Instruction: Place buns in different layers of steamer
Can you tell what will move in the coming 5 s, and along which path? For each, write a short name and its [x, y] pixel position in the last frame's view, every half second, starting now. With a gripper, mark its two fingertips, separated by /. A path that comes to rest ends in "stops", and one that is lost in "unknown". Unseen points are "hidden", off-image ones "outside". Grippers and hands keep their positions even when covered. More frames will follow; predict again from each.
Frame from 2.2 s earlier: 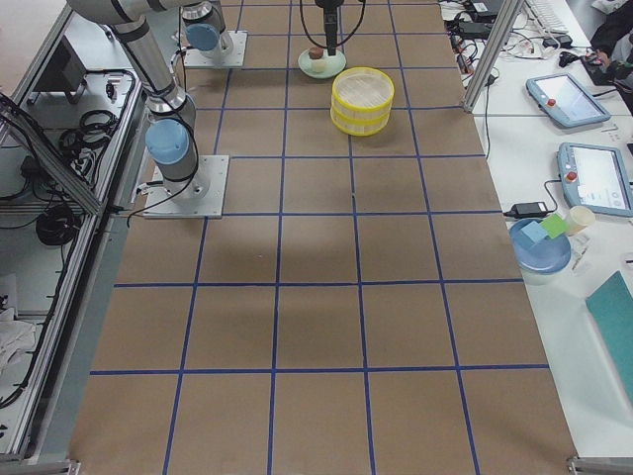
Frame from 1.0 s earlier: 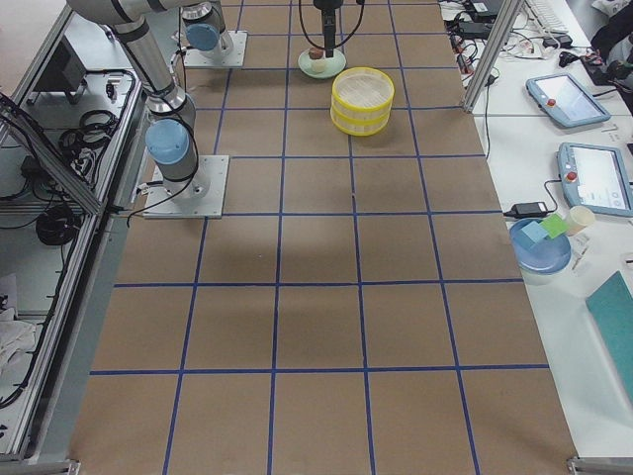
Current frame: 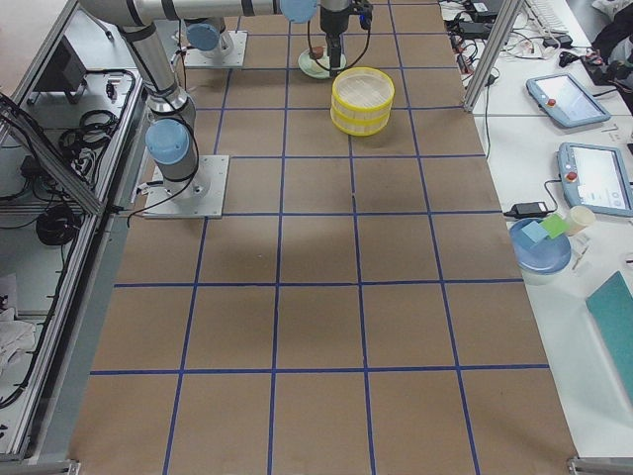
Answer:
yellow steamer top layer: [362, 94] [362, 94] [362, 94] [358, 95] [351, 98] [344, 101] [339, 104] [339, 106] stops
robot's left gripper: outside outside outside [329, 15]/[331, 26] [329, 31]/[332, 42] [326, 44]/[328, 56] [325, 54]/[329, 65] [321, 60]/[325, 70] [322, 65]/[324, 68] [338, 55]/[339, 56] [358, 49]/[359, 49]
robot's right gripper: [331, 58]/[334, 76] [358, 87]/[360, 105] [362, 101]/[364, 118] [363, 114]/[363, 118] [365, 110]/[365, 111] [358, 117]/[358, 119] [344, 130]/[345, 132] [343, 133]/[343, 135] stops

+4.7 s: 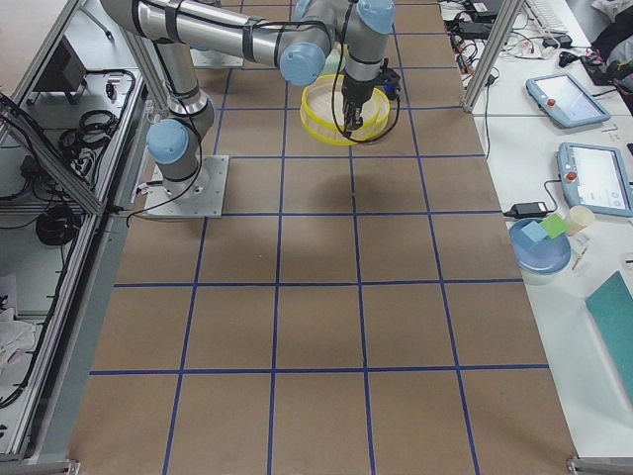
yellow steamer top layer: [338, 109] [339, 109] [339, 110] [340, 110] [341, 111] [352, 106] [363, 100] stops
robot's left gripper: [348, 48]/[349, 50] [363, 53]/[364, 53] [369, 64]/[370, 64] [365, 70]/[371, 70] [363, 57]/[375, 58] [355, 34]/[363, 42] [339, 11]/[342, 24] [326, 11]/[329, 24] [319, 20]/[323, 32] [317, 26]/[322, 38] [316, 33]/[322, 45]
robot's right gripper: [347, 134]/[347, 136] [348, 135]/[348, 137] [348, 135]/[348, 136] [348, 135]/[348, 136] [348, 135]/[349, 137] [360, 129]/[361, 131] [371, 119]/[372, 120] stops

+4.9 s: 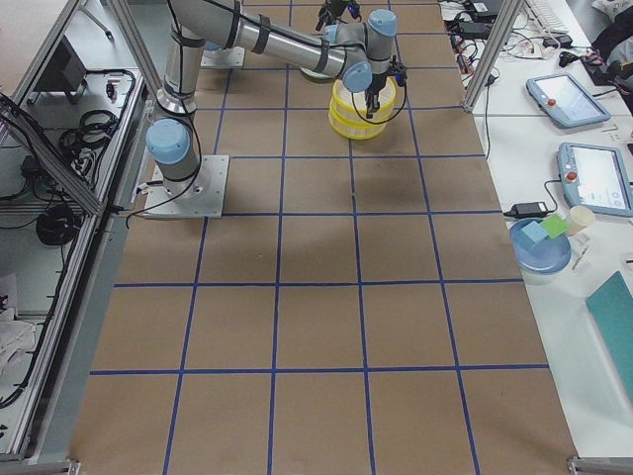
brown bun: hidden hidden hidden hidden hidden hidden hidden [358, 50] [359, 61] [361, 72] [362, 81]
robot's left gripper: [316, 32]/[322, 44] [318, 38]/[324, 50] [319, 44]/[324, 55] [319, 46]/[324, 55] [322, 49]/[323, 51] [335, 42]/[336, 43] [350, 38]/[350, 38] [363, 46]/[364, 46] [367, 57]/[368, 57] [367, 63]/[371, 62] [360, 54]/[380, 53]
robot's right gripper: [369, 116]/[369, 118] [368, 115]/[368, 116] [367, 116]/[368, 118] [366, 118]/[366, 119] [366, 113]/[367, 117] [360, 80]/[365, 97] [350, 49]/[354, 67] [339, 48]/[342, 65] [333, 53]/[335, 70] stops

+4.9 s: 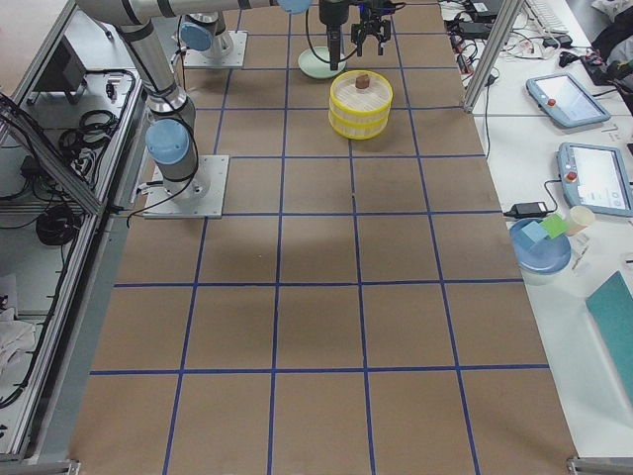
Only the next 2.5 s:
robot's left gripper: [361, 58]/[378, 57] [358, 38]/[373, 41] [346, 5]/[352, 17] outside outside outside

